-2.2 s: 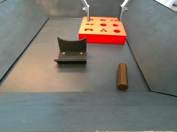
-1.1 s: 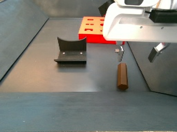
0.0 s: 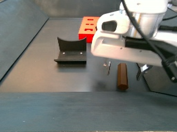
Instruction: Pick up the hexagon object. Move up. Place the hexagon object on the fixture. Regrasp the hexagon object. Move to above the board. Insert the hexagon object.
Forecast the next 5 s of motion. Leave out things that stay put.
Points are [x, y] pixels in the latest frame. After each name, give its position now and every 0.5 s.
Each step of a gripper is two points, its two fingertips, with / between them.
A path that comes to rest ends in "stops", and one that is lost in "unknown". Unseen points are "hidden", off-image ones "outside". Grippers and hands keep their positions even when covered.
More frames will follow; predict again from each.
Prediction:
brown hexagonal peg: [123, 76] [123, 76] [118, 75] [118, 73] [118, 70] [119, 63] [121, 54] [124, 43] [126, 27] [108, 10] [94, 2]
gripper: [110, 74]/[135, 78] [104, 77]/[129, 83] [110, 82]/[121, 85] [109, 81]/[120, 84] [110, 79]/[120, 81] [111, 71]/[122, 73] [112, 63]/[124, 65] [114, 51]/[128, 54] [118, 35]/[133, 38] [100, 17]/[113, 18] [88, 8]/[100, 9]

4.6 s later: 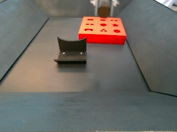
brown hexagonal peg: [104, 6] [92, 1] [83, 6] [74, 8] [70, 9] [71, 22] hidden hidden hidden hidden [72, 47]
gripper: [97, 15]/[110, 16] [85, 7]/[97, 8] [77, 9]/[89, 9] [69, 17]/[80, 18] [64, 17]/[76, 17] [67, 30]/[77, 30] [68, 44]/[77, 44] [67, 55]/[76, 55] [60, 49]/[80, 49] [57, 36]/[80, 35] [57, 18]/[80, 17]

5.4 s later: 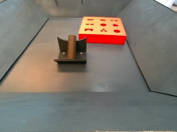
brown hexagonal peg: [72, 47] [72, 47] [72, 47] [72, 47] [72, 47] [72, 47] [72, 47] [72, 47] [72, 47] [70, 44] [65, 31]
gripper: [58, 5]/[81, 3] [58, 6]/[81, 3] [58, 6]/[81, 4] [58, 5]/[82, 3] [58, 4]/[83, 2] [59, 11]/[83, 9] [62, 28]/[84, 27] [63, 41]/[83, 40] [63, 45]/[82, 44] [67, 43]/[76, 42] [61, 29]/[71, 28]

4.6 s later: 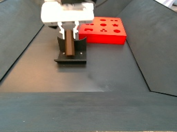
brown hexagonal peg: [70, 43] [64, 28] [59, 13] [56, 5] hidden hidden hidden hidden hidden [108, 1] [114, 3]
gripper: [66, 41]/[75, 40] [59, 25]/[70, 25] [53, 7]/[65, 7] outside outside outside outside outside outside outside outside

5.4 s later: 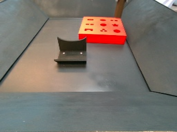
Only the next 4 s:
brown hexagonal peg: [120, 6] [123, 7] [126, 9] [123, 15] [122, 17] [122, 19] [121, 21] [120, 23] [117, 26]
gripper: [117, 1]/[125, 2] [120, 1]/[128, 2] [121, 3]/[129, 4] [120, 11]/[128, 13] [114, 17]/[121, 19] [115, 17]/[122, 19] [118, 17]/[125, 18] [117, 20]/[123, 20] [114, 23]/[120, 22]

